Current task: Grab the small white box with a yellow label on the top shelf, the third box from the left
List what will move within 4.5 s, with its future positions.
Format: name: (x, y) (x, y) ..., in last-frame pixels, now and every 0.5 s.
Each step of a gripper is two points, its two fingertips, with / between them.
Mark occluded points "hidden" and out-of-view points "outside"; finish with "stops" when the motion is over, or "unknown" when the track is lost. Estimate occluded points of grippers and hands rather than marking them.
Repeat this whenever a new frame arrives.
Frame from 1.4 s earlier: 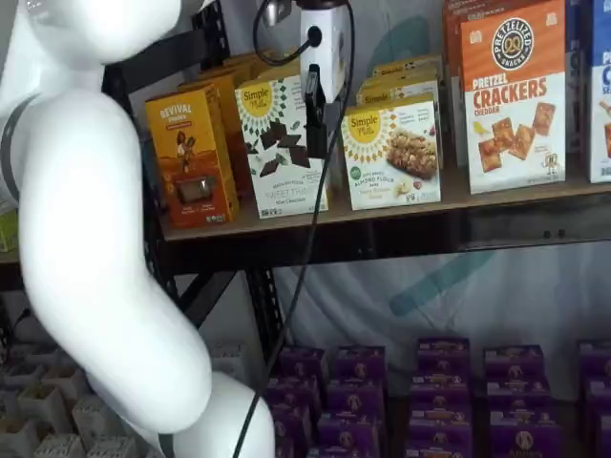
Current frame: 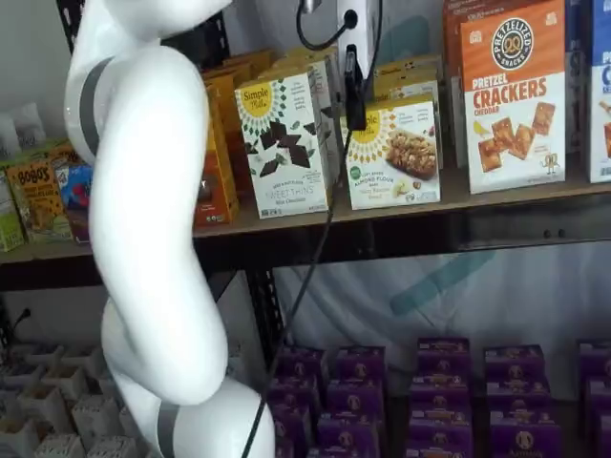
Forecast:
white and yellow almond flour bars box: (391, 154) (391, 154) (391, 154) (391, 154) (390, 154) (389, 155) (388, 156) (380, 158) (369, 164) (359, 172)
gripper: (357, 127)/(365, 102) (362, 134)/(370, 113) (361, 137)/(370, 118) (361, 137)/(368, 120) (363, 135)/(368, 123) (361, 139)/(365, 130) (361, 142)/(364, 135) (355, 143)/(358, 136) (339, 147)/(342, 140) (327, 157)/(331, 149)

